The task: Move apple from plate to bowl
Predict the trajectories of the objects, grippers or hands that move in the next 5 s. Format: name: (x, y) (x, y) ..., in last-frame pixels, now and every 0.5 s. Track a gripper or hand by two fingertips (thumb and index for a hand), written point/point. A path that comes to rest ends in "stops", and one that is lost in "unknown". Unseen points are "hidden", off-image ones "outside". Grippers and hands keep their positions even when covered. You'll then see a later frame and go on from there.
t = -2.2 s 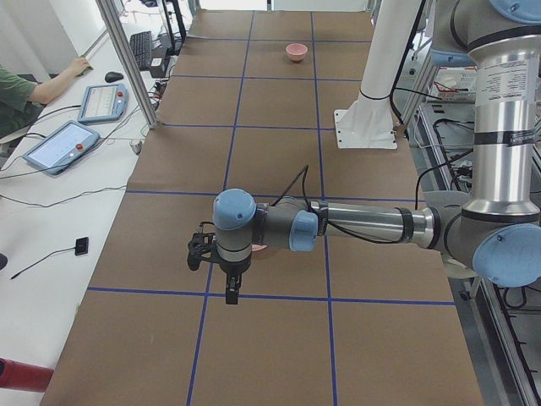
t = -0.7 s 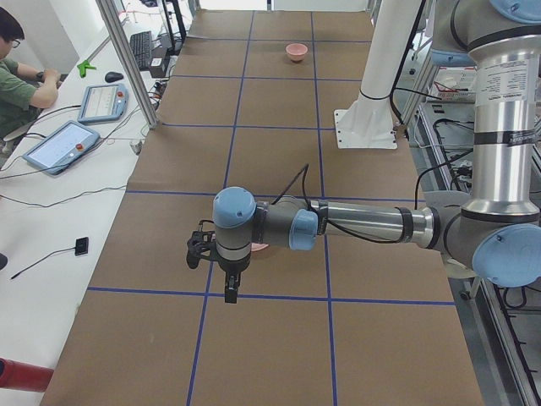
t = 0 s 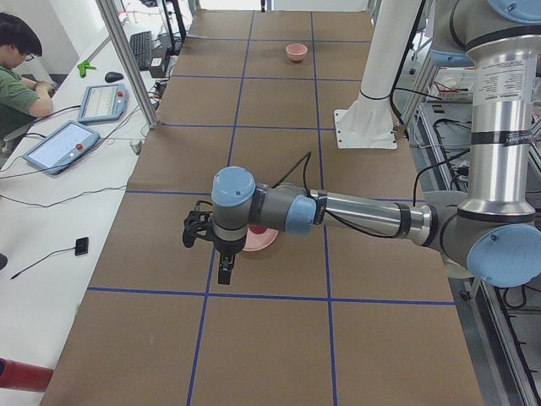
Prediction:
small pink bowl: (297, 52) (297, 52) (297, 52) (297, 52) (297, 52) (297, 53) (298, 54) (298, 54) (291, 51) (276, 51) (266, 54)
robot's left gripper: (225, 282)/(231, 253) (218, 260)/(225, 233) (220, 256)/(228, 229) (219, 253)/(228, 227) (218, 251)/(227, 225) (217, 250)/(226, 224) (216, 249)/(225, 223) (216, 249)/(225, 223) (215, 245)/(224, 219) (229, 227)/(232, 203) (241, 221)/(241, 199)
robot's right gripper: (265, 11)/(265, 4) (262, 26)/(263, 22) (272, 36)/(270, 32) (282, 41)/(279, 38) (288, 44)/(284, 40) (292, 47)/(287, 44) (296, 50)/(290, 47) (295, 51)/(294, 51) (290, 49)/(289, 49) (277, 48)/(277, 48) (266, 51)/(266, 51)

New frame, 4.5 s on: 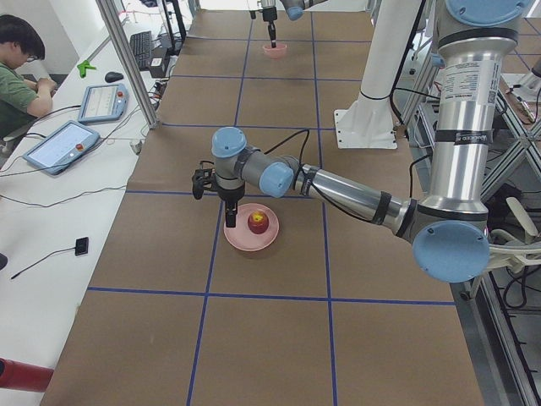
red apple: (258, 222) (258, 222) (258, 222) (258, 222) (258, 222) (259, 217) (260, 207) (260, 195) (259, 181) (257, 178) (254, 170)
small pink bowl: (275, 51) (265, 54) (255, 57) (256, 65) (257, 72) (259, 80) (261, 88) (262, 93) hidden hidden (243, 118)
human hand on the right: (49, 81)/(56, 84) (49, 82)/(56, 84) (49, 82)/(57, 85) (49, 82)/(57, 85) (49, 83)/(57, 85) (49, 83)/(56, 86) (49, 83)/(56, 86) (48, 82)/(54, 83) (44, 77)/(50, 73) (30, 55)/(30, 48) (23, 40)/(18, 30)
robot's left gripper: (231, 226)/(233, 203) (242, 220)/(242, 199) (250, 221)/(250, 201) (256, 224)/(257, 205) (258, 228)/(258, 209) (258, 232)/(259, 213) (259, 226)/(260, 210) (261, 200)/(261, 186) (259, 188)/(260, 174) (258, 186)/(259, 171) (255, 184)/(256, 170)
robot's right gripper: (276, 48)/(276, 48) (265, 51)/(265, 51) (258, 54)/(258, 54) (258, 63)/(258, 63) (259, 70)/(260, 70) (260, 74)/(260, 74) (263, 81)/(263, 80) (262, 94)/(262, 94) (253, 108)/(253, 107) (250, 110)/(250, 109) (245, 109)/(246, 108)

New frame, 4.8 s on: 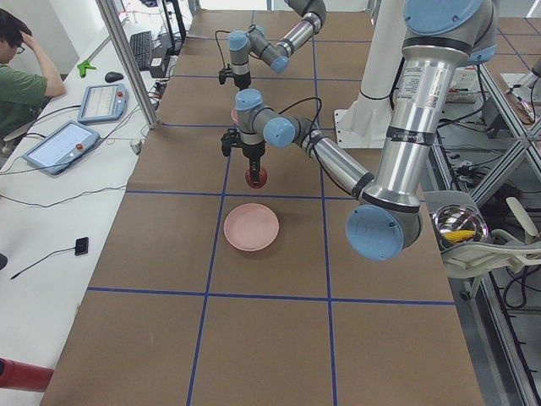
red apple: (256, 177) (251, 157) (247, 138) (246, 122) (245, 106) (244, 109) (243, 115) stops
human hand on the right: (22, 41)/(18, 31) (25, 39)/(18, 28) (27, 37)/(18, 25) (26, 37)/(17, 25) (25, 37)/(16, 25) (33, 44)/(28, 33) (43, 51)/(41, 43) (48, 57)/(48, 49) (54, 62)/(55, 55) (57, 66)/(59, 60) (57, 68)/(62, 64)
robot's left gripper: (257, 185)/(257, 170) (253, 178)/(253, 164) (249, 147)/(247, 134) (249, 121)/(246, 109) (249, 111)/(245, 100) (245, 112)/(242, 102) (246, 119)/(243, 108) (247, 120)/(243, 108) (244, 118)/(241, 105) (229, 140)/(232, 125) (212, 183)/(218, 165)
robot's right gripper: (247, 109)/(247, 109) (241, 108)/(242, 102) (231, 93)/(234, 84) (234, 71)/(235, 62) (237, 53)/(236, 43) (238, 45)/(237, 35) (240, 42)/(240, 32) (243, 41)/(243, 32) (249, 39)/(248, 29) (256, 28)/(255, 19) (258, 17)/(259, 9)

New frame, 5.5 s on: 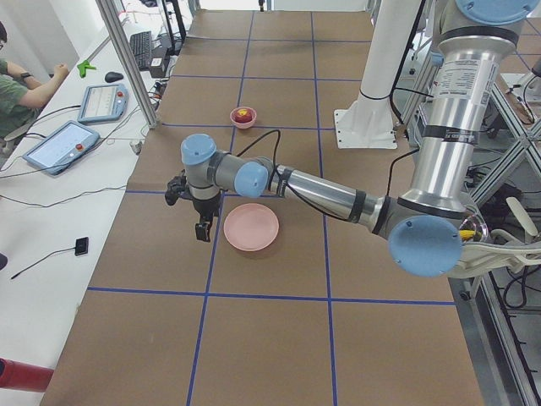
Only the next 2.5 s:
human hand on the left: (49, 83)/(53, 87) (42, 90)/(47, 95) (34, 98)/(41, 103) (29, 103)/(36, 109) stops
human hand on the right: (57, 70)/(64, 68) (40, 76)/(46, 75) (24, 81)/(28, 83) (12, 85)/(14, 89) stops
robot's left gripper: (207, 247)/(217, 224) (211, 292)/(221, 265) (220, 305)/(229, 275) stops

